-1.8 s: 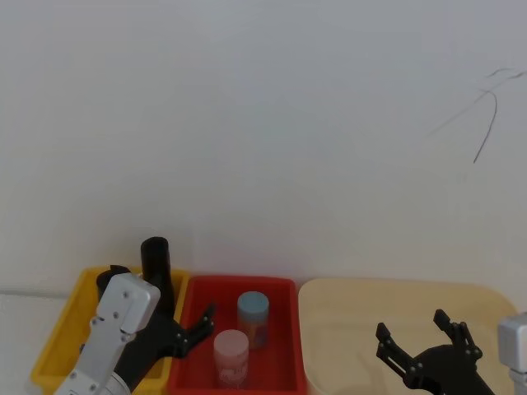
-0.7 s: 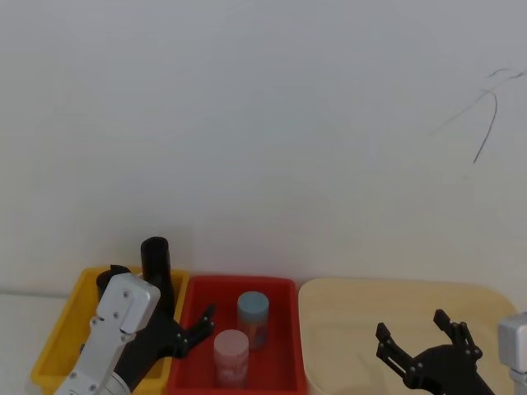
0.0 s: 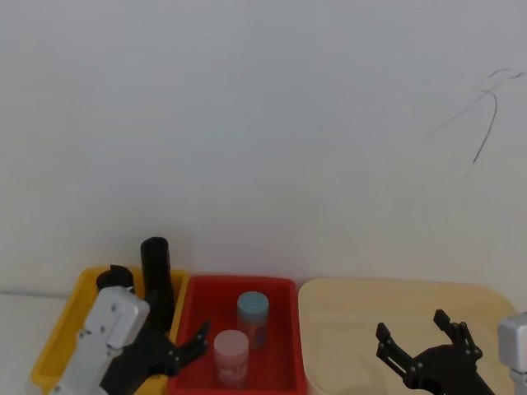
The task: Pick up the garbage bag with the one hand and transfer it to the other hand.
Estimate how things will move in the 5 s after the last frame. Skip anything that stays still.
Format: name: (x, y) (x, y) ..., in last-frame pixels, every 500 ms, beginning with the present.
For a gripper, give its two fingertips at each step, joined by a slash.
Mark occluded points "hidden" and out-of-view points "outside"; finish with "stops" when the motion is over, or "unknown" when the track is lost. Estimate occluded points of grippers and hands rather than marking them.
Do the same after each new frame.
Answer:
black garbage bag roll: (119, 319) (119, 319) (119, 319) (119, 319) (119, 319) (119, 319) (119, 319) (119, 319) (120, 319) (131, 313) (158, 291)
robot's left gripper: (157, 294)/(206, 325) (121, 312)/(169, 342) (103, 305)/(149, 329) (86, 296)/(132, 315) (73, 284)/(121, 301) (77, 279)/(124, 295) (91, 282)/(136, 298) (106, 280)/(148, 298) (120, 283)/(144, 293) (130, 282)/(149, 291) (162, 257)/(180, 267)

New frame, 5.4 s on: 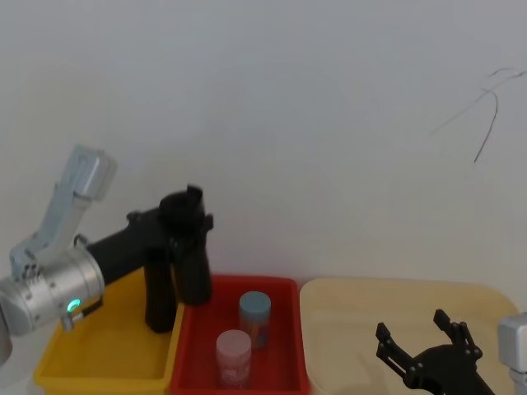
black garbage bag roll: (188, 247) (228, 229) (267, 234) (289, 244) (302, 251) (306, 253) (311, 256) (319, 259) (322, 262) stops
robot's left gripper: (192, 208)/(210, 220) (238, 170)/(255, 184) (276, 192)/(292, 207) (300, 203)/(315, 218) (315, 209)/(330, 225) (317, 211)/(331, 227) (323, 213)/(337, 229) (331, 216)/(345, 233) (335, 219)/(349, 235) (336, 220)/(350, 236) (335, 219)/(353, 238)
robot's right gripper: (379, 326)/(434, 312) (374, 329)/(429, 312) (350, 338)/(401, 311) (312, 347)/(359, 307) (296, 347)/(341, 304) (299, 334)/(345, 296) (293, 319)/(338, 282) (288, 305)/(332, 270) (281, 301)/(325, 267) (283, 293)/(316, 268) (289, 289)/(310, 273)

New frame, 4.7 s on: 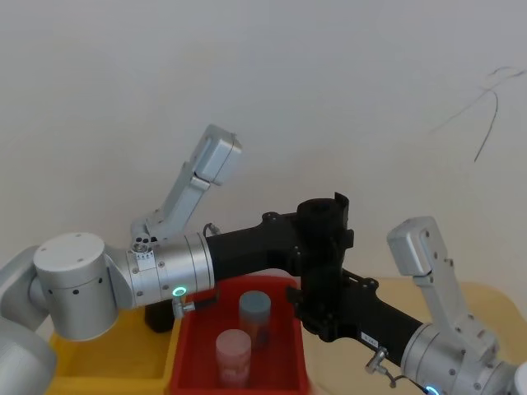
black garbage bag roll: (322, 263) (323, 264) (344, 265) (365, 266) (382, 270) (360, 329) (353, 345) stops
robot's left gripper: (336, 220)/(351, 236) (332, 216)/(356, 242) (319, 214)/(351, 249) (276, 212)/(309, 243) (220, 203)/(258, 229) (192, 200)/(232, 224) (186, 204)/(226, 227) (166, 232)/(209, 253) (156, 247)/(200, 266) (153, 252)/(197, 270) (152, 253)/(196, 271)
robot's right gripper: (287, 290)/(312, 271) (291, 289)/(312, 273) (304, 284)/(325, 269) (334, 283)/(355, 270) (357, 290)/(378, 277) (358, 299)/(392, 277) (356, 304)/(399, 276) (358, 304)/(400, 276) (353, 306)/(395, 277) (319, 324)/(356, 288) (278, 344)/(308, 303)

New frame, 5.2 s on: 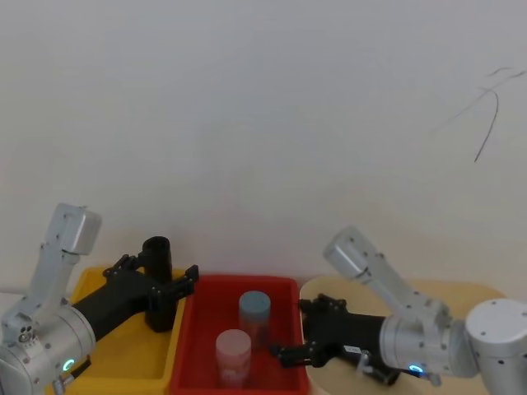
robot's right gripper: (269, 347)/(298, 306) (253, 355)/(280, 315) (241, 358)/(266, 319) (234, 363)/(259, 324) (233, 363)/(258, 324) (238, 362)/(261, 323) (235, 365)/(258, 326) (223, 367)/(246, 327) (215, 370)/(237, 330) (215, 366)/(230, 338) (216, 363)/(231, 336)

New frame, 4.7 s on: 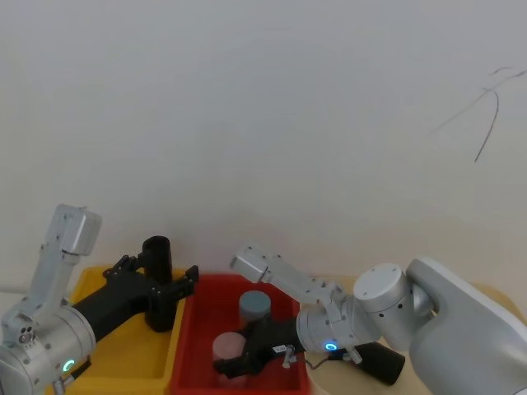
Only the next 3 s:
pink-lidded toothpick jar: (231, 360) (240, 351) (282, 301) (340, 252) (399, 251) (419, 296) (438, 342)
robot's right gripper: (215, 365)/(230, 339) (224, 350)/(240, 325) (266, 301)/(286, 277) (324, 250)/(349, 230) (383, 247)/(413, 227) (400, 256)/(444, 229) (401, 248)/(448, 222)

